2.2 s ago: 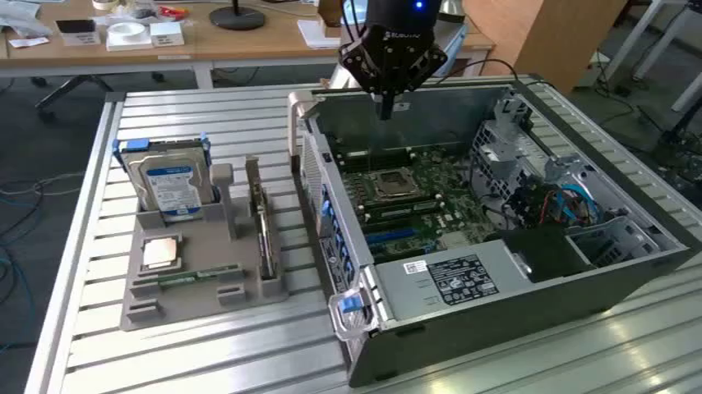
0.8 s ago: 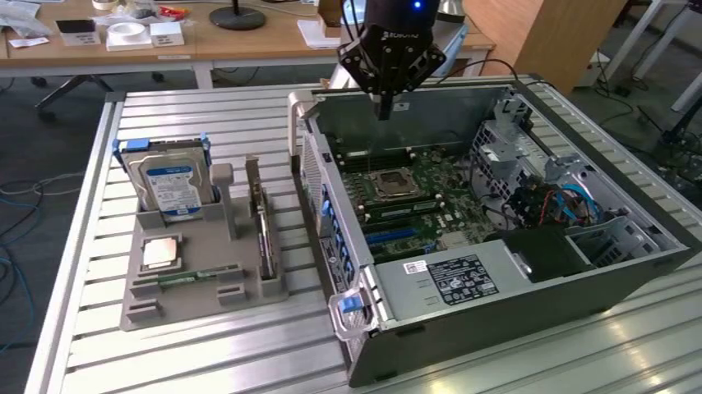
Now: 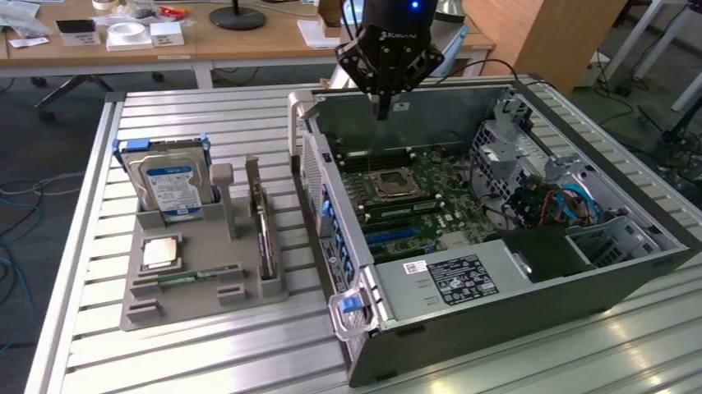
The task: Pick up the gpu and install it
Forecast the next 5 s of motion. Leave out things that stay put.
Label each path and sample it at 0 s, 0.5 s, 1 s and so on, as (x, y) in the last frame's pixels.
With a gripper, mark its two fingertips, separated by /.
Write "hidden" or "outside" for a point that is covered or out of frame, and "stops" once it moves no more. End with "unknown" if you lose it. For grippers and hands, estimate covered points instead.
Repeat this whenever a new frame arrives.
gripper: (379, 116)/(378, 116) (377, 116)/(377, 116) (375, 116)/(375, 116) (374, 116)/(373, 116) (372, 116)/(371, 116) (370, 116)/(370, 116) (368, 116)/(368, 116) (366, 117)/(365, 117) (363, 117)/(363, 117) stops

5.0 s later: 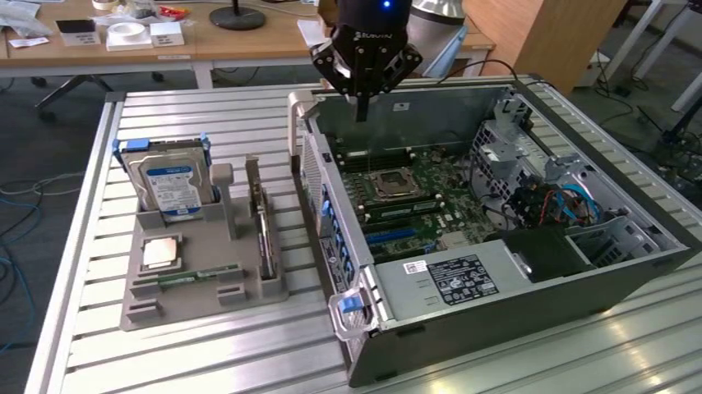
gripper: (358, 117)/(358, 117) (356, 118)/(355, 118) (354, 118)/(353, 118) (351, 118)/(351, 118) (349, 118)/(348, 118) (346, 118)/(345, 118) (343, 119)/(343, 119) (339, 119)/(339, 119) (335, 119)/(335, 119) (332, 120)/(331, 120) (328, 120)/(327, 120)

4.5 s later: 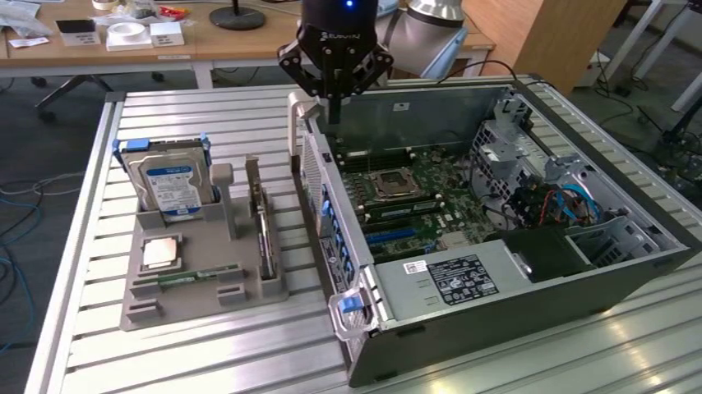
gripper: (332, 120)/(331, 120) (328, 120)/(327, 120) (323, 121)/(323, 121) (319, 121)/(319, 121) (316, 121)/(315, 121) (311, 122)/(311, 122) (308, 122)/(307, 122) (305, 122)/(304, 122) (301, 122)/(301, 123) (298, 123)/(297, 123) (294, 123)/(293, 123)

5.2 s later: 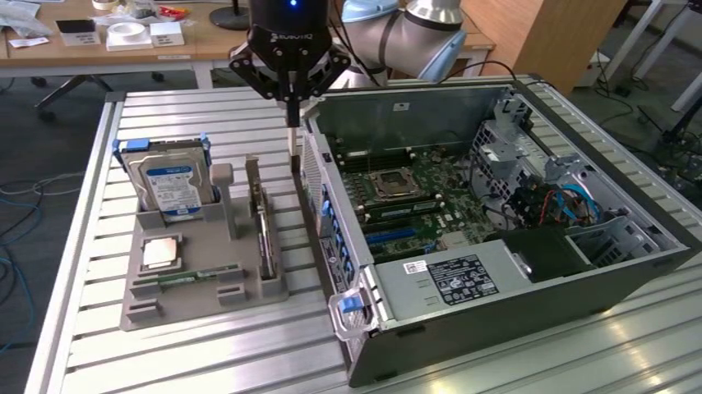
gripper: (292, 123)/(292, 123) (289, 124)/(288, 124) (285, 124)/(284, 124) (280, 124)/(280, 124) (276, 125)/(275, 125) (272, 125)/(271, 125) (268, 126)/(267, 126) (264, 127)/(264, 127) (264, 131)/(264, 131) (263, 135)/(262, 135) (262, 140)/(261, 140)

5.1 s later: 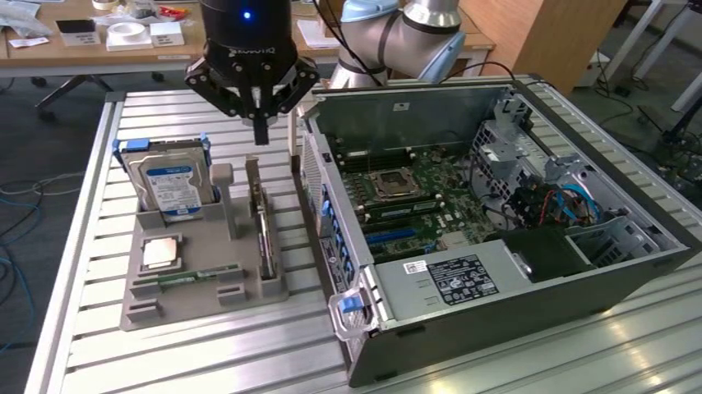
gripper: (262, 141)/(261, 141) (261, 146)/(261, 146) (262, 152)/(261, 152) (262, 157)/(261, 157) (262, 163)/(261, 163) (258, 165)/(257, 165) stops

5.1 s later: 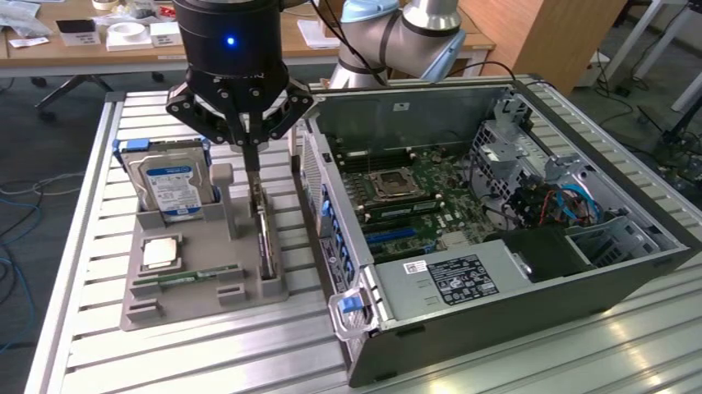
gripper: (253, 167)/(252, 167) (259, 167)/(246, 168) (267, 165)/(237, 168) (267, 165)/(237, 168) (268, 165)/(237, 168) (268, 167)/(237, 170) (268, 170)/(238, 173) (268, 173)/(238, 175) (268, 175)/(239, 178) stops

